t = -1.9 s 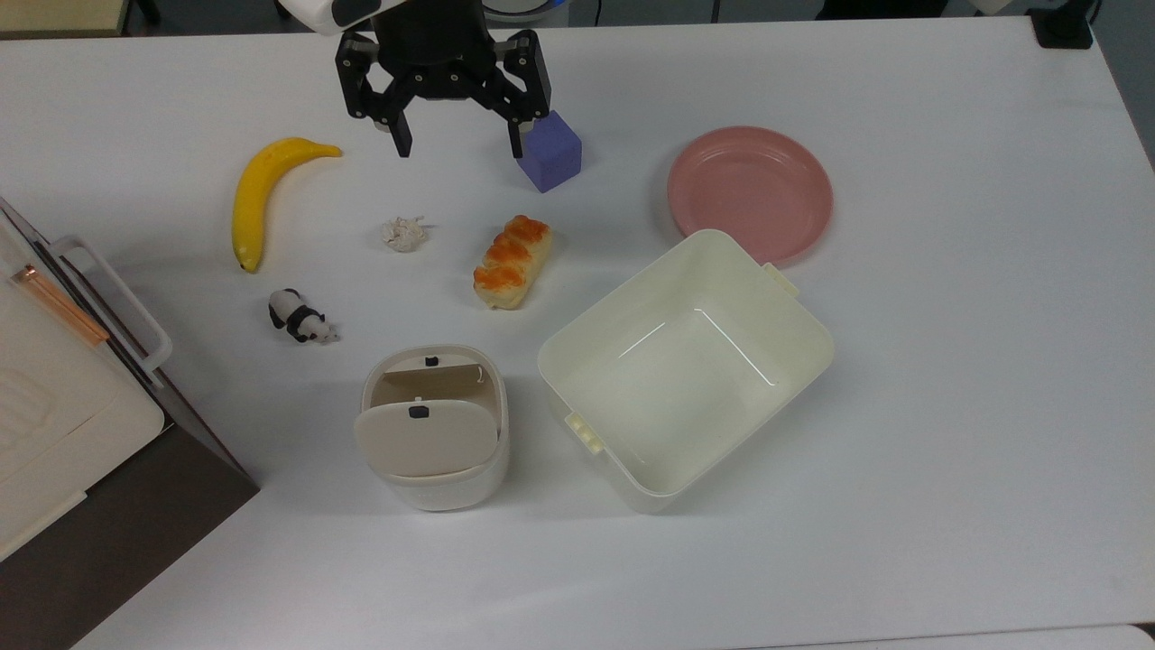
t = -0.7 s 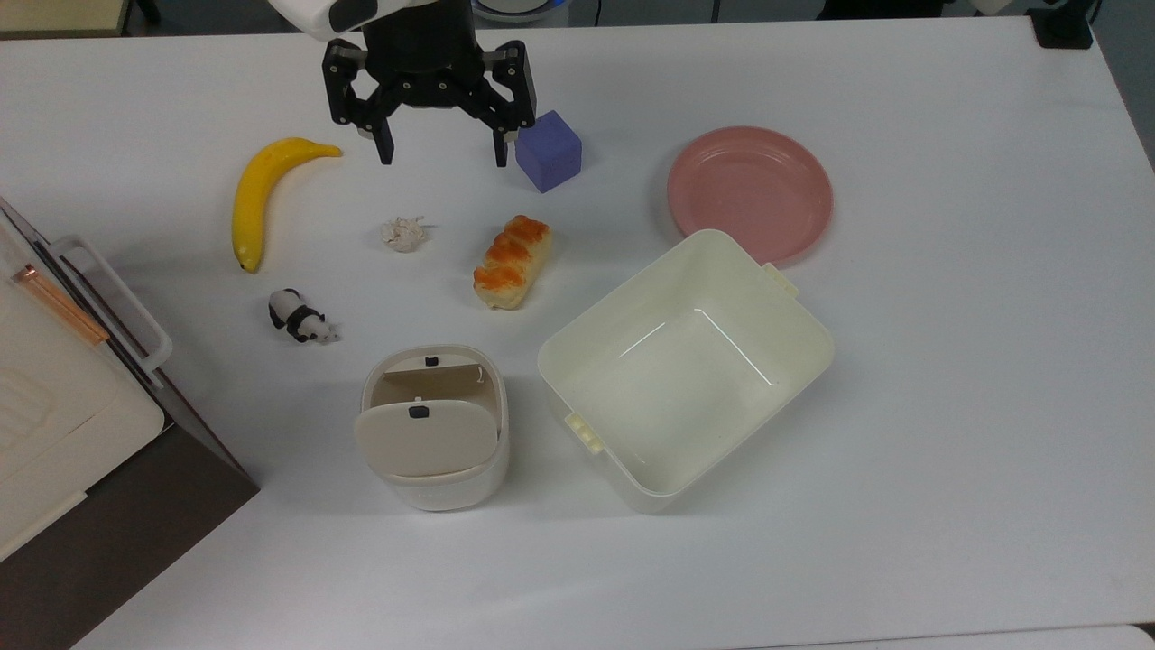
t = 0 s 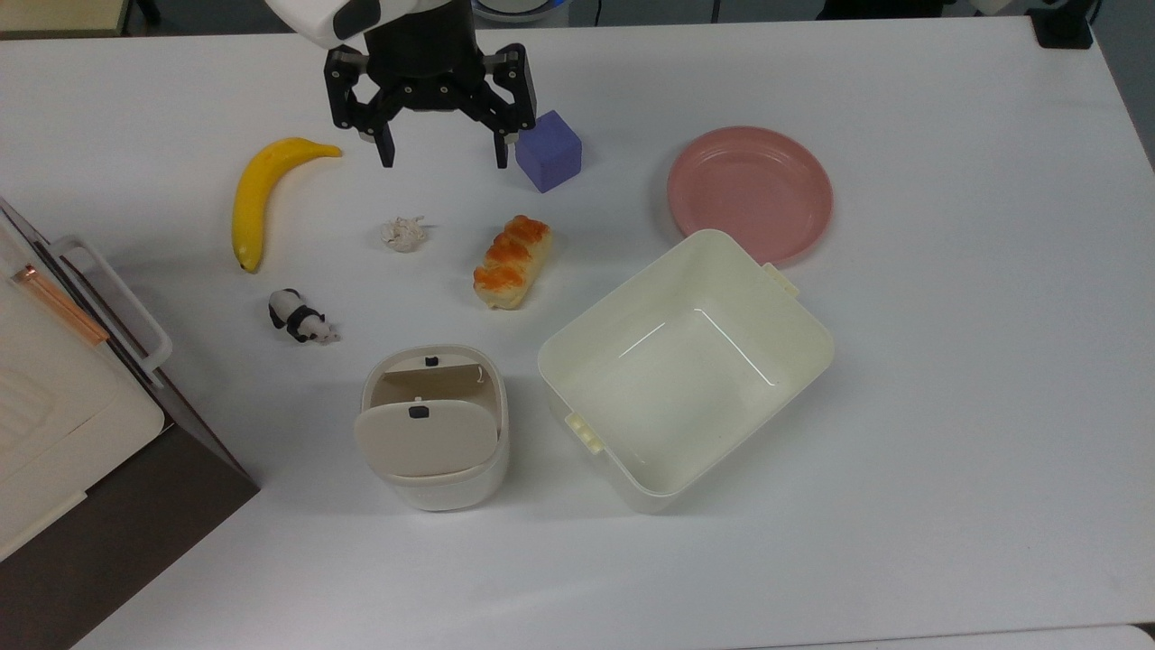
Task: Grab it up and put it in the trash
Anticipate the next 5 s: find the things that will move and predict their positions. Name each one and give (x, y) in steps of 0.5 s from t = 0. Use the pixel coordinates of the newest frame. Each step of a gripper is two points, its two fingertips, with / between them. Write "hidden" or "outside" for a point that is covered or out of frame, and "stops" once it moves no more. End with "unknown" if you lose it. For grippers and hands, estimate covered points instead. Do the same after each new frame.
gripper: (392, 158)/(496, 159) (392, 158)/(496, 159) (392, 158)/(495, 159) (391, 158)/(494, 159) (392, 160)/(493, 160) (385, 167)/(445, 168) (320, 162)/(409, 163) (342, 189)/(423, 186) (374, 252)/(450, 245) (377, 251)/(451, 244) (370, 221)/(445, 215)

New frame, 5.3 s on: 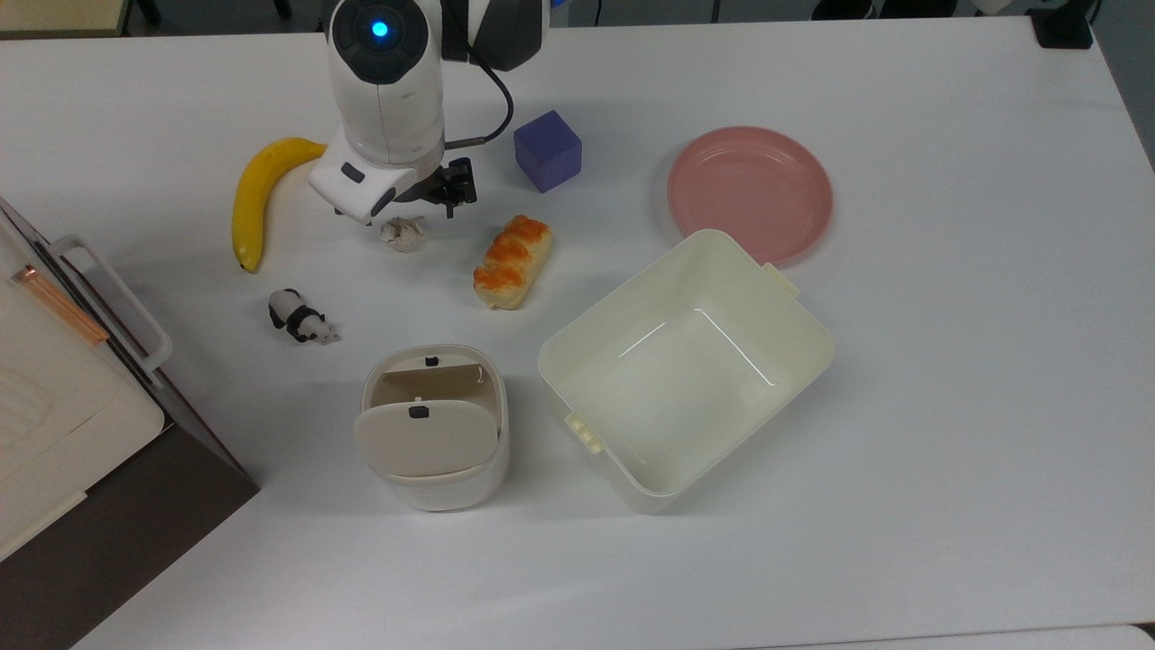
crumpled white paper ball: (406, 233) (406, 233) (406, 233) (406, 233) (402, 235) (401, 241) (382, 249) (388, 284) (408, 344) (419, 394) (428, 406)
gripper: (371, 217)/(445, 211) (365, 215)/(438, 208) (361, 222)/(433, 214) (365, 229)/(427, 223) (381, 231)/(413, 228) (392, 232)/(400, 231) (374, 238)/(382, 238) (368, 248)/(378, 247) (405, 338)/(416, 338) (401, 377)/(419, 377) (364, 367)/(459, 367)

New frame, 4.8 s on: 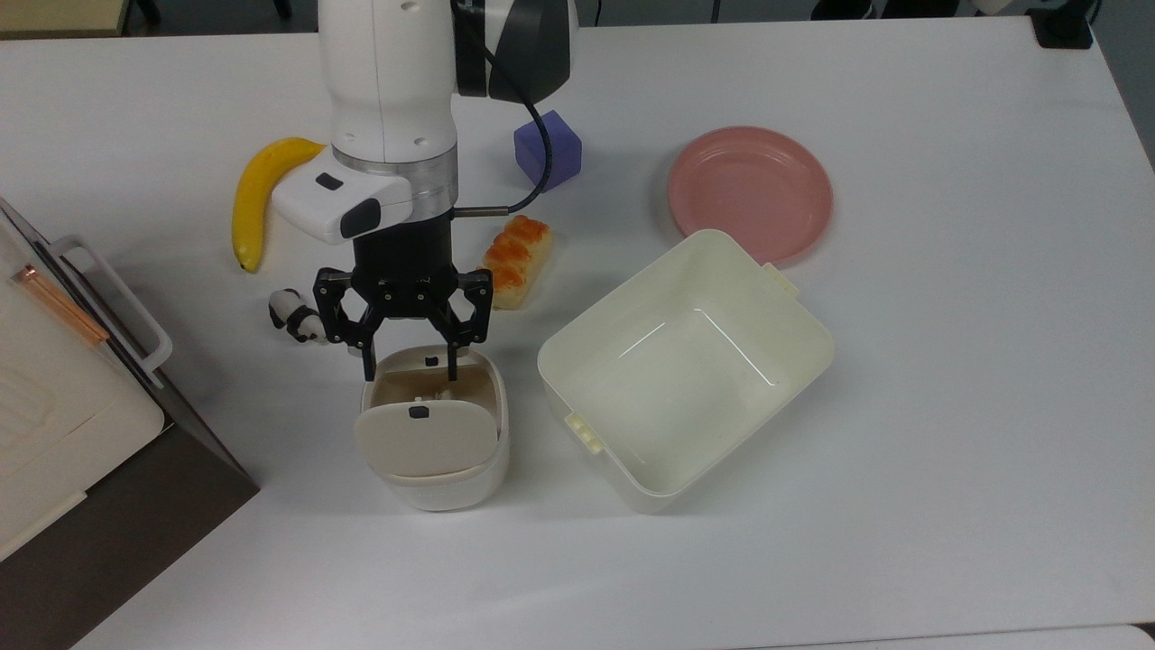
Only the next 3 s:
gripper: (375, 372)/(446, 373) (355, 336)/(456, 337) (344, 192)/(447, 191) (359, 120)/(466, 116) (364, 118)/(469, 120) (389, 113)/(493, 115) (399, 106)/(501, 109)

